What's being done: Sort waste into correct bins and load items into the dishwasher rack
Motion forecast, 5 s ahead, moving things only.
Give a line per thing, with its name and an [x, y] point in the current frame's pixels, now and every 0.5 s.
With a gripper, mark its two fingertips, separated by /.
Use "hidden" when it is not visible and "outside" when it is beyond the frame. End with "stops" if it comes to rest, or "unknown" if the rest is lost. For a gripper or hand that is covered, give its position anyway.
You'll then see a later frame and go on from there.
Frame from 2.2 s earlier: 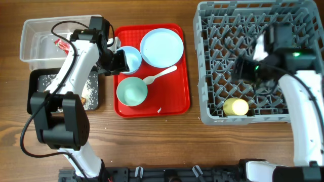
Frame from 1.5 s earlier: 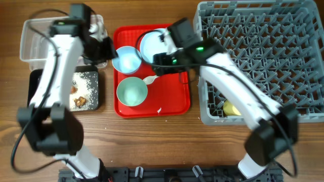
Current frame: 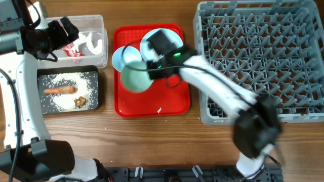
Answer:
green bowl: [137, 77] [185, 39] [234, 1] [230, 11] [224, 17] [229, 18] [226, 20] [218, 26] [213, 37] stops
robot's right gripper: [155, 68]/[156, 68] [229, 25]/[229, 25] outside [234, 8]/[234, 8] [229, 11]/[229, 11] [236, 4]/[236, 4] [227, 11]/[227, 11] [210, 17]/[222, 3] [193, 7]/outside [157, 27]/[173, 15] [128, 30]/[153, 20]

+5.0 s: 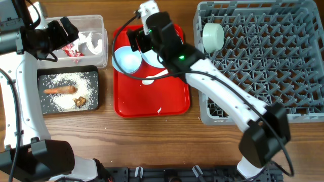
light blue bowl: [127, 60] [127, 60] [126, 60] [130, 59] [135, 57] [199, 33] [239, 42] [236, 48] [232, 52] [224, 58] [216, 68]
robot's right gripper: [129, 31]/[154, 20] [129, 55]/[141, 55] [134, 63]/[142, 65] [138, 66]/[139, 67] [143, 65]/[144, 65] [233, 38]/[233, 38] [247, 43]/[248, 43] [237, 41]/[237, 41] [234, 44]/[234, 44] [216, 56]/[227, 37] [187, 52]/[202, 33]

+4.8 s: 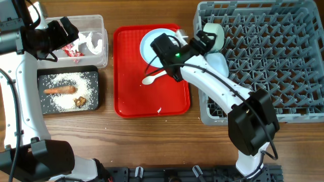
light blue plate: [161, 48] [161, 48] [161, 48] [161, 48] [160, 47] [151, 54] [154, 37] [237, 31] [271, 28] [269, 19] [258, 28]
white plastic spoon: [159, 75] [159, 75] [159, 75] [159, 75] [159, 75] [163, 81] stops
robot's right gripper: [201, 55]/[213, 35] [150, 54]/[169, 40] [155, 55]/[172, 57] [171, 55]/[180, 58] [171, 61]/[177, 62] [171, 60]/[171, 60] [183, 32]/[183, 32] [273, 31]/[273, 31] [288, 37]/[289, 37] [286, 21]/[286, 21] [281, 16]/[281, 16]

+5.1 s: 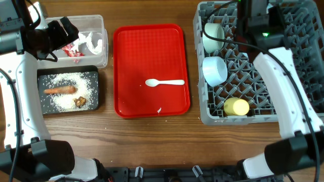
light blue plate: [256, 30] [244, 44] [231, 49] [226, 48] stops
white plastic spoon: [165, 82] [165, 82] [165, 82] [165, 82] [165, 82] [165, 82] [165, 82] [165, 80] [164, 79] [179, 62] [195, 44]
robot's right gripper: [275, 17]/[276, 17] [265, 24]/[265, 24] [248, 34]/[273, 23] [208, 34]/[227, 26] [159, 70]/[170, 59] [163, 85]/[169, 77] [163, 84]/[167, 77] [163, 82]/[166, 77] [163, 79]/[163, 78] [163, 71]/[164, 70] [199, 41]/[201, 41]

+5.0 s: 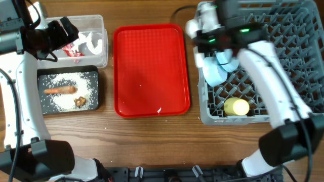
white plastic spoon: [195, 44] [255, 47] [258, 76] [239, 90] stops
robot's right gripper: [199, 41]/[201, 41] [255, 51]/[256, 52] [252, 76]/[253, 81] [255, 73]/[258, 82] [235, 79]/[260, 89] [247, 69]/[275, 80] [238, 76]/[267, 75] [229, 93]/[255, 91] stops

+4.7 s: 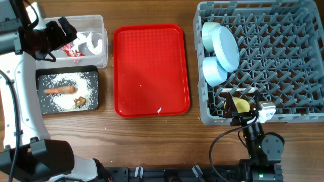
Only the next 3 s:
robot's left gripper: [52, 45]/[75, 31] [46, 40]/[73, 28] [82, 83]/[108, 85] [90, 93]/[116, 98] stops

